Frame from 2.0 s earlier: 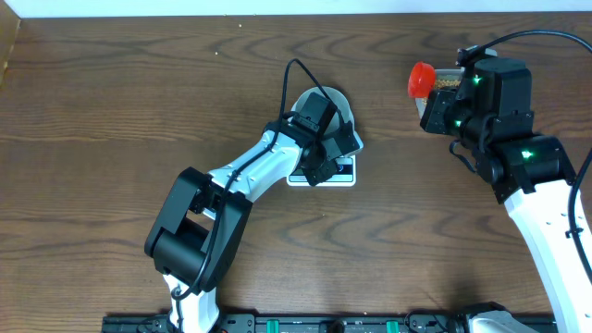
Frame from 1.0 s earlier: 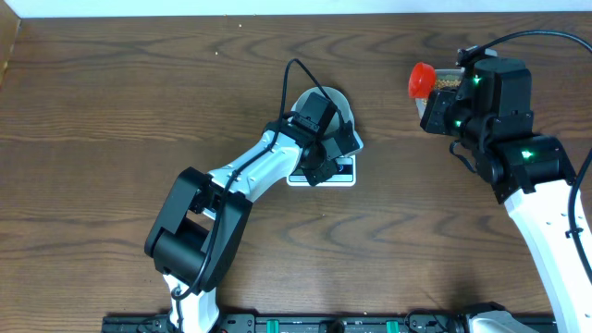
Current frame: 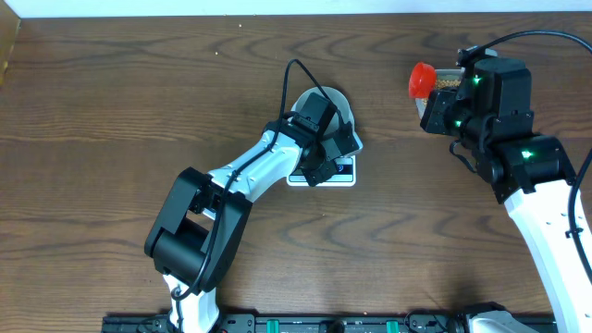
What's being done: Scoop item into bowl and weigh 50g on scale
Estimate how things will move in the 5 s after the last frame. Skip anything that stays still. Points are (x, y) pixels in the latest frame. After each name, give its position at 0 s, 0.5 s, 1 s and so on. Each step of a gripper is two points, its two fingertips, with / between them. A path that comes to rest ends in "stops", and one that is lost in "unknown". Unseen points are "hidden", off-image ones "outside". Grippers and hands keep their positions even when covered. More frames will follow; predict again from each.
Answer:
red measuring scoop: (423, 82) (423, 82) (423, 83) (424, 83) (424, 83) (425, 83) (430, 87) (434, 90) (437, 81) (437, 79) (437, 77)
robot's right gripper: (432, 96)/(432, 96) (432, 96)/(432, 96) (432, 97)/(432, 97) (432, 97)/(432, 97) (432, 98)/(432, 98) (433, 97)/(433, 97) (438, 99)/(438, 99) (440, 103)/(440, 103) (443, 95)/(443, 95) stops

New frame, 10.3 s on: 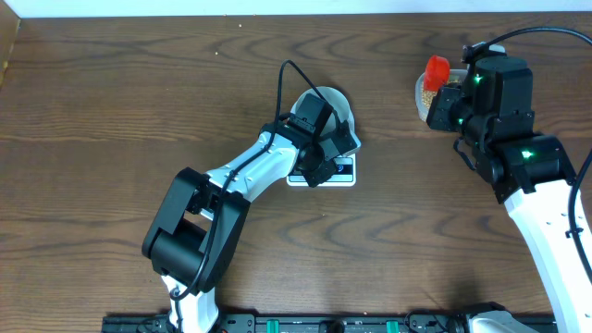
red measuring scoop: (436, 76) (436, 76) (436, 76) (436, 76) (436, 76) (436, 76) (452, 67) (474, 58) (503, 55) (515, 40) (511, 36)
robot's left gripper: (328, 167)/(329, 168) (328, 167)/(329, 168) (328, 167)/(329, 168) (328, 167)/(329, 168) (328, 167)/(329, 168) (322, 155)/(322, 156) (314, 145)/(315, 146) (211, 103)/(212, 104) (212, 112)/(213, 113) (234, 107)/(235, 108) (252, 111)/(253, 112)
robot's right gripper: (443, 90)/(443, 90) (442, 90)/(442, 90) (442, 91)/(442, 91) (442, 91)/(442, 91) (442, 91)/(442, 91) (442, 91)/(442, 91) (446, 89)/(446, 89) (480, 75)/(480, 75) (505, 72)/(505, 72) (515, 59)/(515, 59) (513, 56)/(513, 56)

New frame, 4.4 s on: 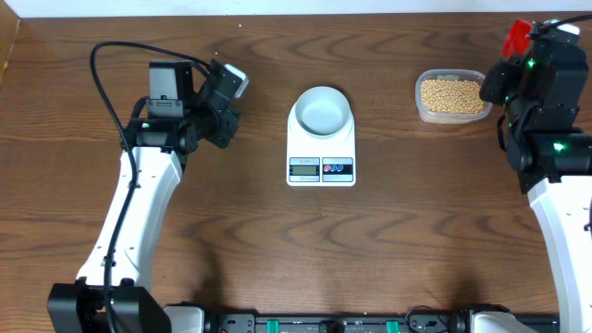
red measuring scoop: (515, 41) (512, 37) (509, 33) (499, 27) (496, 21) (494, 23) stops
robot's left gripper: (232, 109)/(233, 110) (244, 109)/(245, 110) (283, 123)/(284, 124) (294, 137)/(295, 138) (298, 138)/(299, 139) (312, 145)/(313, 146) (320, 149)/(320, 150) (340, 168)/(340, 169) (339, 170)/(340, 171) (335, 164)/(336, 165) (334, 165)/(335, 166)
robot's right gripper: (514, 59)/(514, 59) (513, 58)/(513, 58) (508, 51)/(508, 51) (499, 47)/(499, 47) (495, 41)/(495, 41) (483, 45)/(483, 45) (484, 45)/(484, 45) (491, 43)/(491, 43) stops

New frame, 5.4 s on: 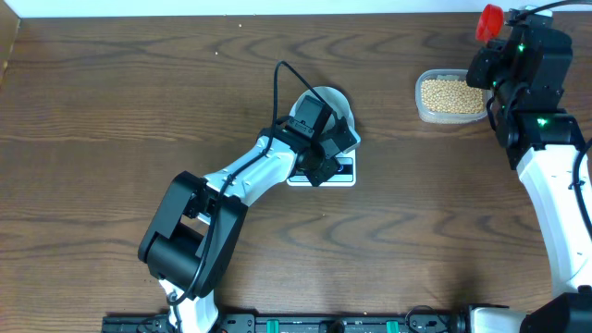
robot's left gripper: (331, 164)/(332, 165) (329, 168)/(330, 169) (330, 166)/(331, 167) (330, 166)/(331, 167) (329, 168)/(330, 169) (330, 168)/(330, 169) (330, 167)/(331, 168) (330, 165)/(331, 166) (328, 159)/(328, 160) (303, 148)/(304, 149) (285, 135)/(290, 140)

